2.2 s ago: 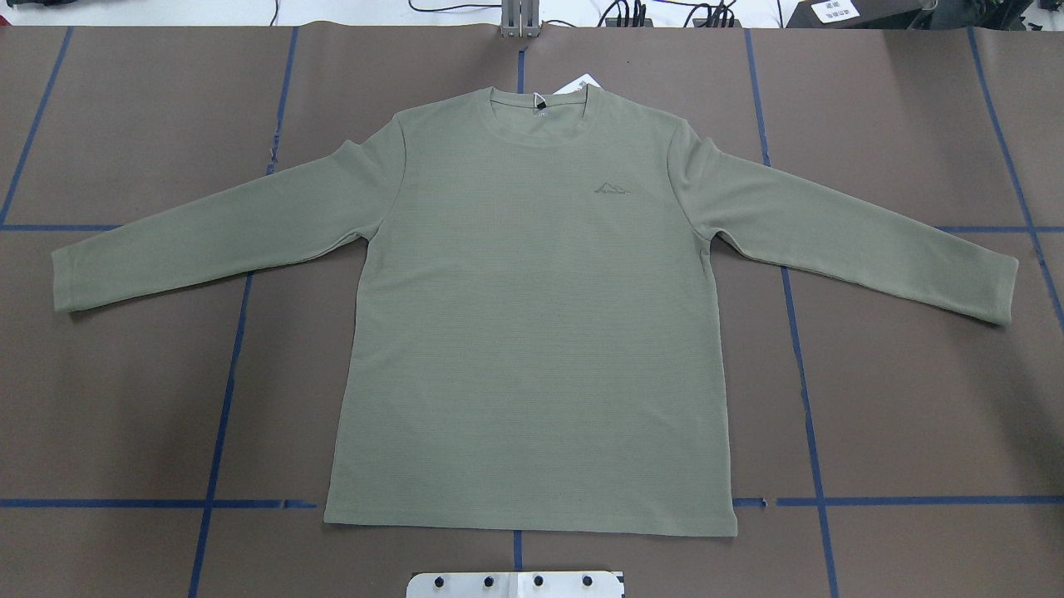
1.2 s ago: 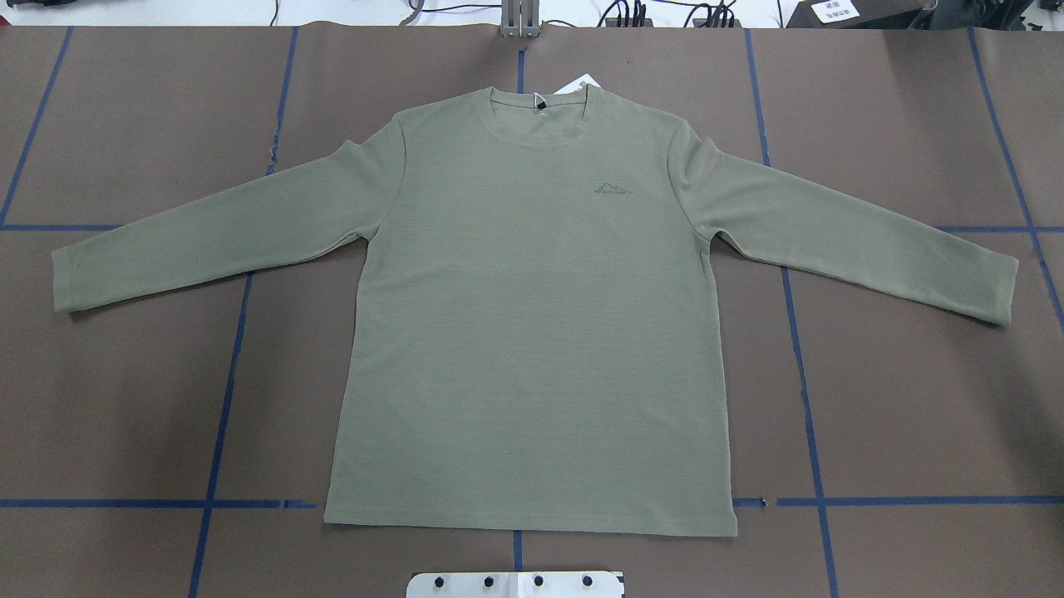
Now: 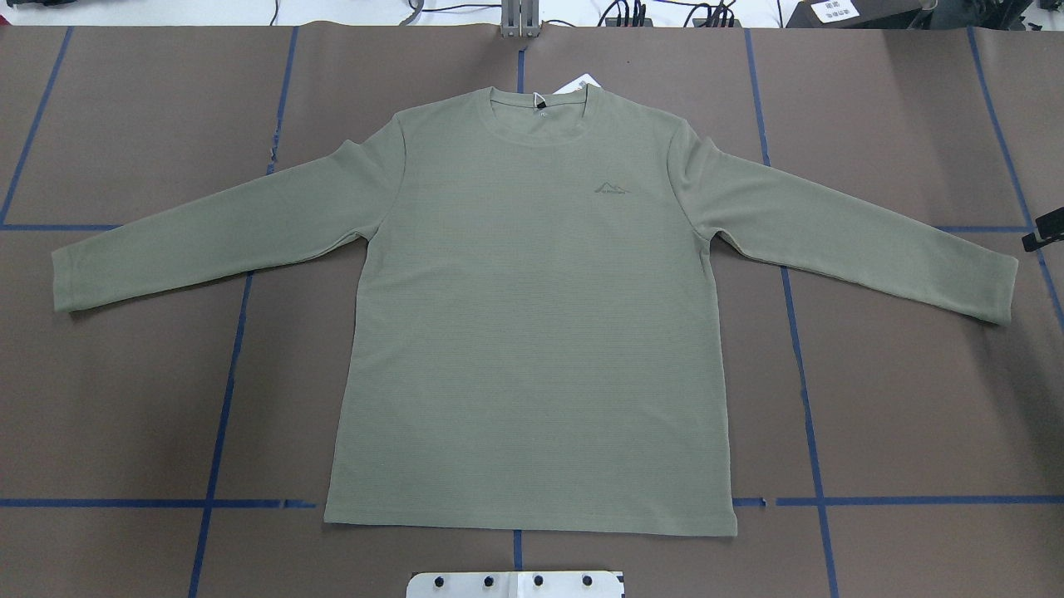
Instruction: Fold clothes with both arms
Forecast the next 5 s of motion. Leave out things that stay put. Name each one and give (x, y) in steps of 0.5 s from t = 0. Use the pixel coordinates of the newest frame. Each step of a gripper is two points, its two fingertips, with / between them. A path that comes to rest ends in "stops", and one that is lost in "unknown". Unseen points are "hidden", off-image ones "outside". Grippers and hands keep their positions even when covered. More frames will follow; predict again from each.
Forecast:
green long-sleeve shirt: (534, 304) (534, 304) (534, 304) (534, 304) (534, 304) (534, 304) (534, 304) (529, 304) (512, 305) (498, 306) (496, 306)
robot's right gripper: (1019, 248)/outside (991, 254)/(1039, 261) (987, 266)/(1031, 272) (982, 263)/(1020, 267) (989, 265)/(1025, 270) (1000, 268)/(1012, 269) (993, 250)/(995, 250) (887, 241)/(888, 242) (688, 232)/(690, 232) (543, 185)/(545, 185) (483, 190)/(485, 191)

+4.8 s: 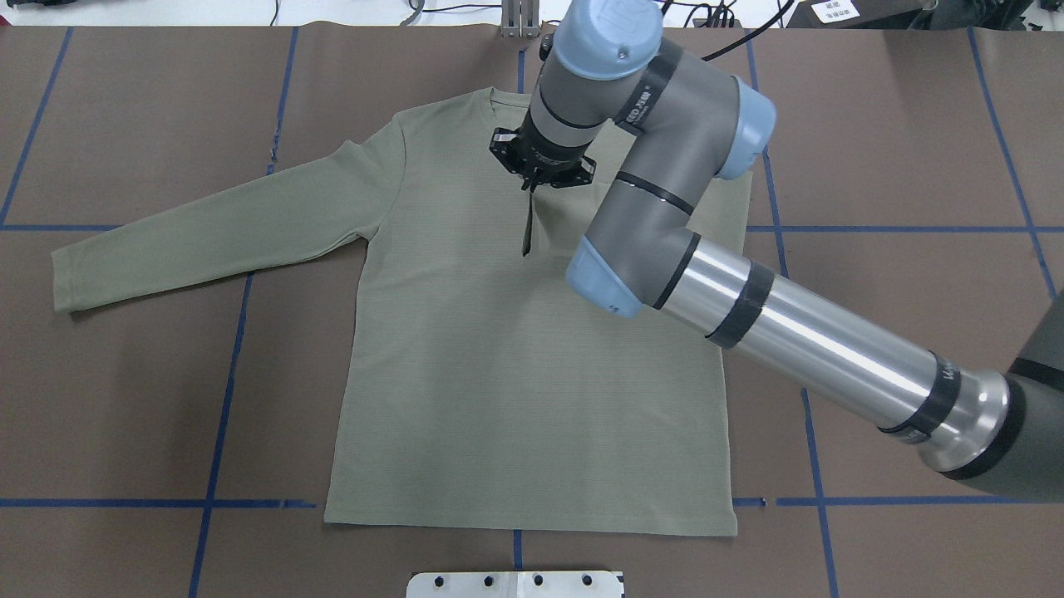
robot's left gripper: outside outside/(8, 213) outside/(15, 214) outside/(16, 214) outside/(35, 226) (11, 238)/(57, 238) (32, 247)/(72, 247) (47, 253)/(82, 253) stops
robot's right gripper: (497, 189)/(499, 190) (457, 189)/(459, 190) (420, 190)/(422, 191) (396, 201)/(398, 202) (357, 196)/(403, 212) (465, 180)/(524, 204) (609, 170)/(666, 194) (631, 171)/(688, 193) stops

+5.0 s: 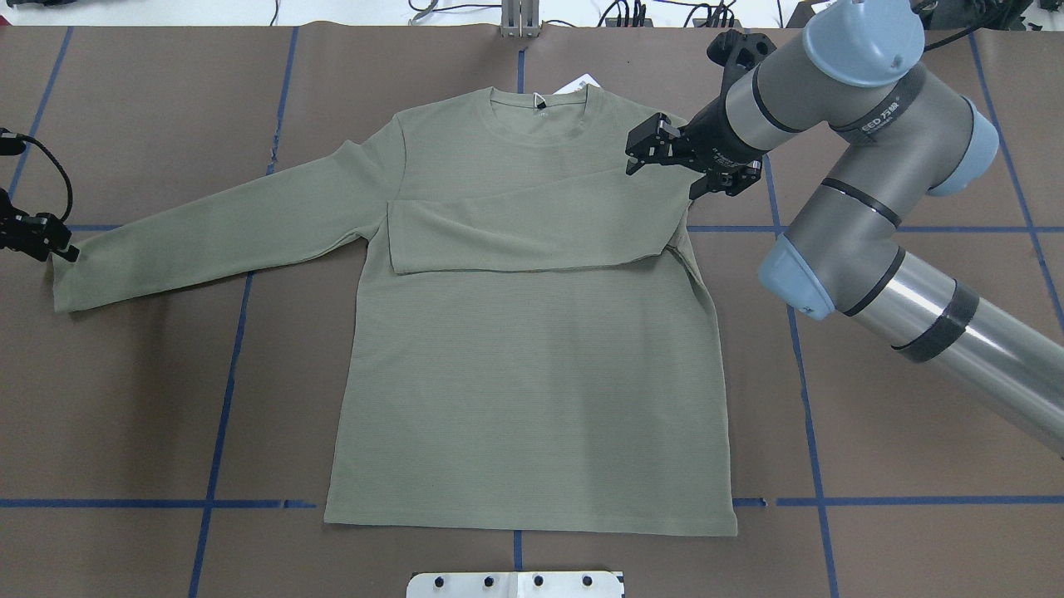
green long-sleeve shirt: (489, 307) (489, 307) (489, 307) (489, 307) (489, 307) (490, 307) (496, 307) (509, 309) (523, 314) (535, 317) (535, 317)
robot's left gripper: (47, 256)/(75, 257) (52, 255)/(71, 256) (50, 257)/(70, 258) (46, 258)/(71, 259) (49, 259)/(68, 259) (61, 256)/(63, 256) (104, 225)/(106, 225) (279, 184)/(281, 184) (517, 163)/(519, 162) (682, 185)/(684, 184) (695, 185)/(700, 183)
robot's right gripper: (630, 170)/(687, 193) (631, 170)/(688, 193) (631, 169)/(688, 192) (632, 169)/(690, 192) (634, 170)/(691, 193) (634, 169)/(692, 193) (668, 161)/(725, 187) (809, 157)/(864, 176) (890, 168)/(945, 181) (916, 167)/(971, 180) (921, 170)/(977, 183)

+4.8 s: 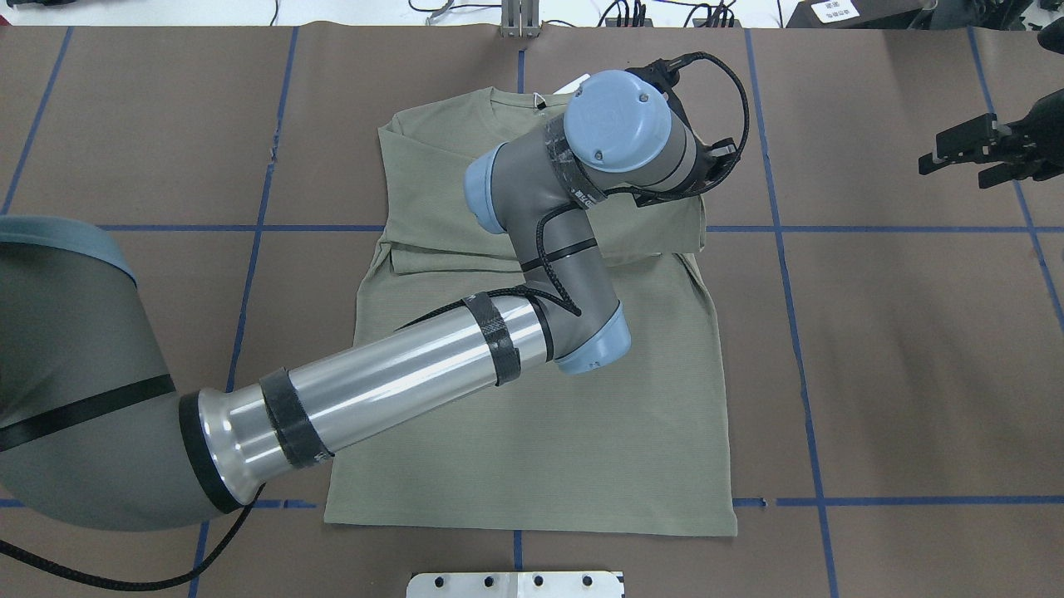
robot's left gripper: (697, 186)/(699, 185) (679, 185)/(714, 168) (556, 213)/(605, 195) (437, 223)/(485, 211) (419, 224)/(467, 211) (411, 227)/(459, 215) (409, 228)/(457, 216) (404, 230)/(451, 218) (400, 234)/(447, 221) (380, 298)/(427, 279) (322, 439)/(371, 418)
robot's right gripper: (921, 169)/(977, 182) (901, 179)/(957, 192) (772, 254)/(831, 275) (698, 394)/(756, 423) (691, 480)/(743, 512) (696, 487)/(745, 519) (699, 492)/(743, 521) (698, 507)/(741, 534) (713, 518)/(723, 524) stops

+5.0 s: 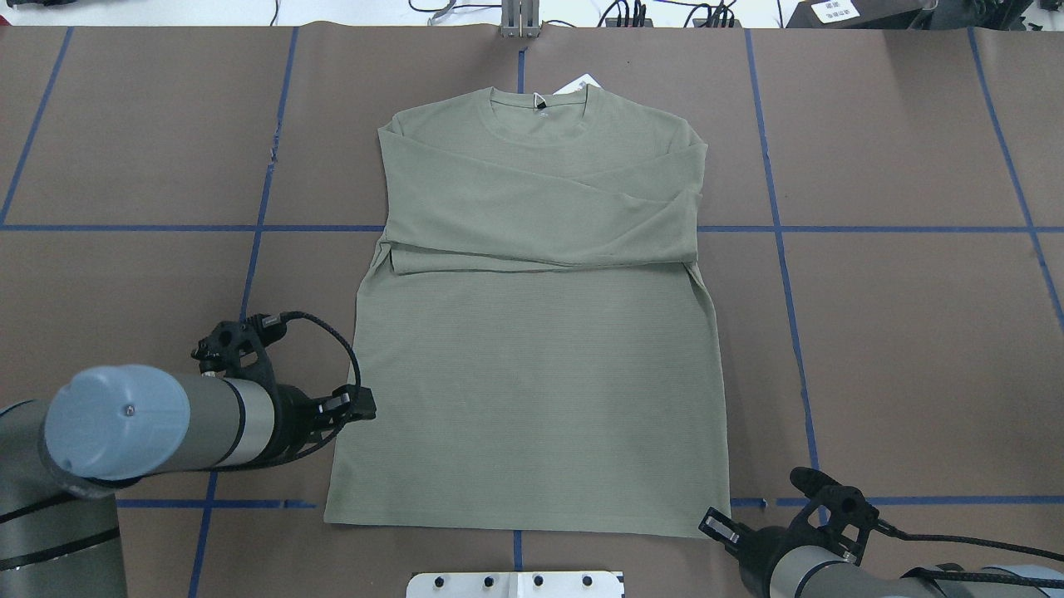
green long-sleeve shirt: (535, 317) (535, 317) (535, 317) (536, 314) (537, 311) (538, 268) (536, 220) (532, 201) (527, 193) stops
robot's left gripper: (323, 432)/(371, 412) (319, 507)/(368, 483) (317, 510)/(362, 489) (330, 506)/(351, 495) (357, 465)/(359, 464) (378, 265)/(379, 264) (363, 148)/(365, 147) (348, 107)/(349, 106) (341, 107)/(343, 106) (342, 111)/(343, 111) (349, 122)/(351, 121)
robot's right gripper: (715, 523)/(717, 524) (715, 522)/(717, 523) (718, 522)/(720, 523) (718, 522)/(720, 523) (717, 485)/(719, 486) (700, 322)/(702, 323) (700, 177)/(702, 178) (685, 126)/(686, 127) (685, 126)/(687, 127) (691, 130)/(693, 131) (698, 127)/(700, 128)

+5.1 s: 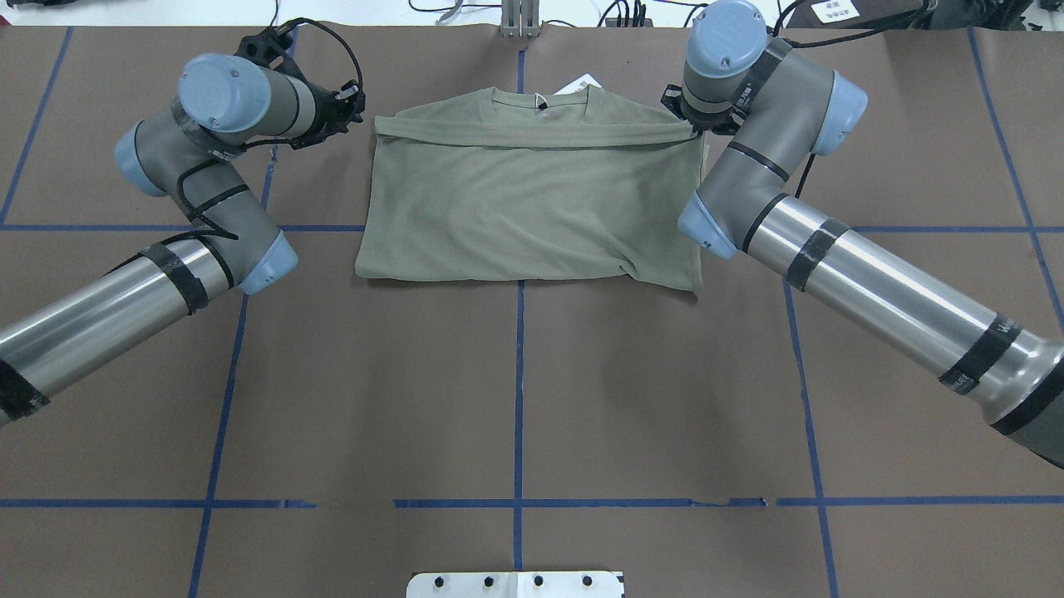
green long-sleeve shirt: (532, 191) (532, 191) (532, 191) (532, 191) (532, 191) (532, 191) (535, 193) (569, 222) (633, 308) (668, 397) (682, 432)
robot's left gripper: (349, 124)/(355, 120) (338, 130)/(368, 109) (341, 126)/(371, 103) (344, 122)/(374, 100) (343, 124)/(373, 101) (341, 125)/(371, 102) (342, 124)/(372, 102) (348, 121)/(377, 99) (374, 166)/(404, 144) (423, 226)/(453, 200) (442, 304)/(474, 278)
robot's right gripper: (698, 129)/(700, 130) (702, 135)/(705, 137) (687, 116)/(728, 129) (682, 181)/(734, 207) (675, 250)/(725, 279) (684, 267)/(713, 283) (702, 283)/(703, 283) (740, 329)/(742, 330) (781, 480)/(782, 480) outside outside

